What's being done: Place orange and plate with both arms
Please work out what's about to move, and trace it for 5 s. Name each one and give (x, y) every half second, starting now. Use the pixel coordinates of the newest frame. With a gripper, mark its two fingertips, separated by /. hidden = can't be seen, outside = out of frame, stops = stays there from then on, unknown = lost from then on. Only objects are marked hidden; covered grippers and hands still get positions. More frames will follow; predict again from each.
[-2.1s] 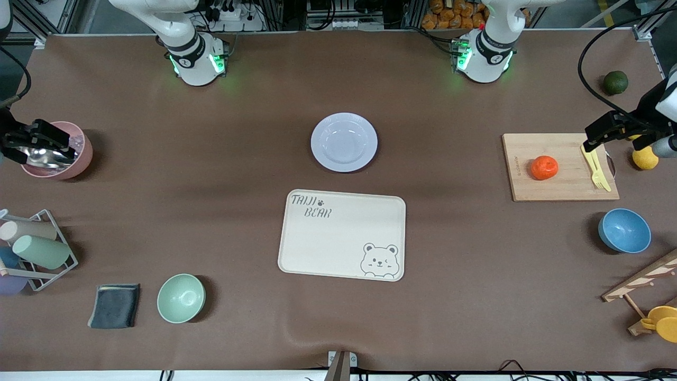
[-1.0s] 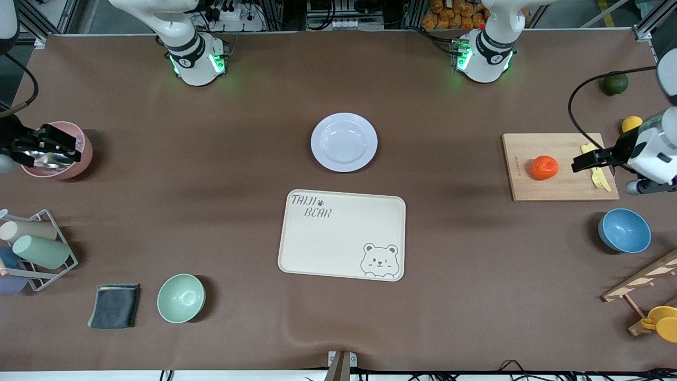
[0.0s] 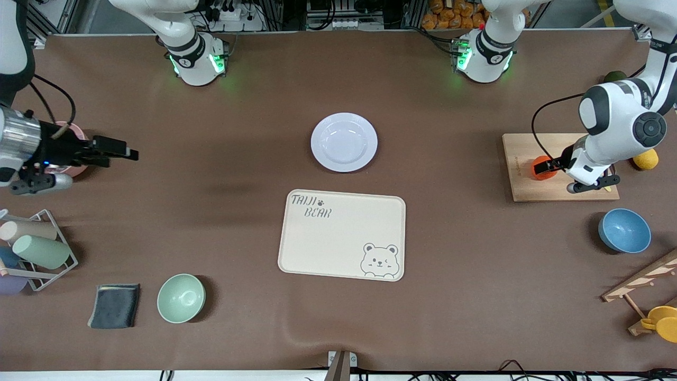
orange: (544, 167) (542, 167) (541, 167) (515, 164) (478, 159) hidden hidden hidden hidden hidden (343, 141)
robot's left gripper: (537, 172)/(564, 165) (531, 173)/(557, 167) (530, 173)/(549, 168) (513, 170)/(534, 168) (422, 152)/(444, 150) (354, 133)/(374, 129) (342, 142)/(360, 137) (333, 150)/(356, 141) (350, 165)/(377, 151) (430, 187)/(461, 169) (503, 191)/(539, 177)
robot's right gripper: (110, 163)/(137, 156) (143, 160)/(163, 155) (167, 157)/(182, 154) (191, 157)/(200, 154) (216, 163)/(222, 158) (243, 165)/(250, 158) (255, 167)/(263, 159) (266, 168)/(272, 160) (276, 169)/(283, 160) (297, 164)/(305, 157) (297, 165)/(304, 158)

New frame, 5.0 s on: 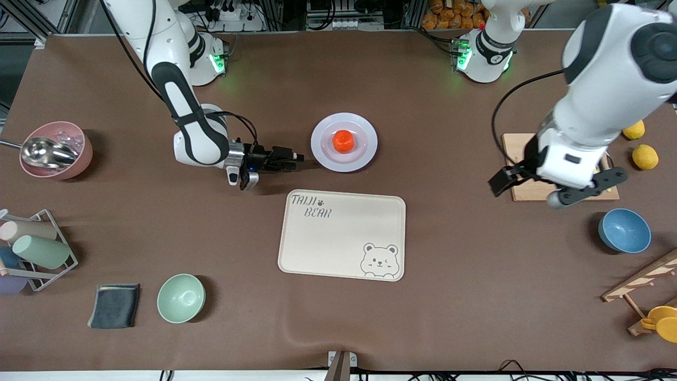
orange: (343, 141) (343, 141) (343, 141) (343, 141) (348, 145) (357, 150) (362, 151) (359, 165) (356, 209) (357, 225) (356, 230)
white plate: (344, 142) (344, 142) (344, 142) (344, 142) (345, 142) (348, 143) (353, 147) (350, 158) (349, 199) (351, 216) (351, 222)
robot's left gripper: (499, 192)/(534, 178) (562, 180)/(603, 172) (570, 171)/(610, 165) (574, 166)/(615, 160) (575, 166)/(616, 159) (575, 166)/(616, 159) (576, 164)/(616, 157) (575, 163)/(616, 157) (574, 163)/(614, 157) (570, 163)/(611, 157) (568, 164)/(608, 157)
robot's right gripper: (297, 165)/(304, 158) (307, 160)/(314, 153) (308, 159)/(315, 153) (316, 156)/(323, 150) (320, 156)/(322, 154) (323, 155)/(324, 155) (328, 157)/(328, 157) (322, 168)/(322, 168) (318, 208)/(318, 208) (323, 227)/(323, 227) (323, 228)/(323, 228)

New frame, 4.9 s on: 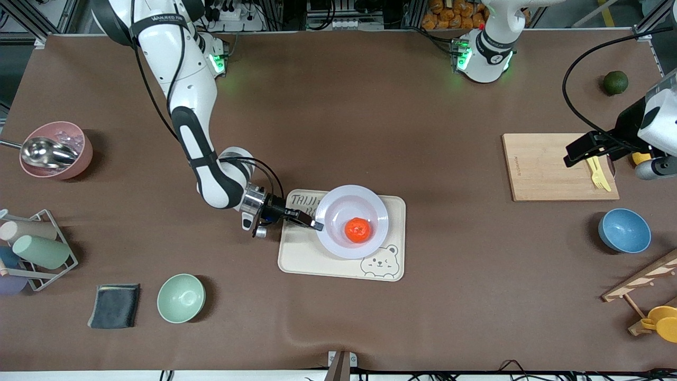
robot's right gripper: (323, 228)/(323, 228) (317, 232)/(317, 231) (315, 232)/(319, 230) (306, 234)/(310, 233) (301, 231)/(305, 231) (262, 228)/(268, 228) (198, 227)/(208, 227) (132, 226)/(150, 223) (72, 208)/(104, 202) (42, 175)/(81, 171) (33, 151)/(74, 148)

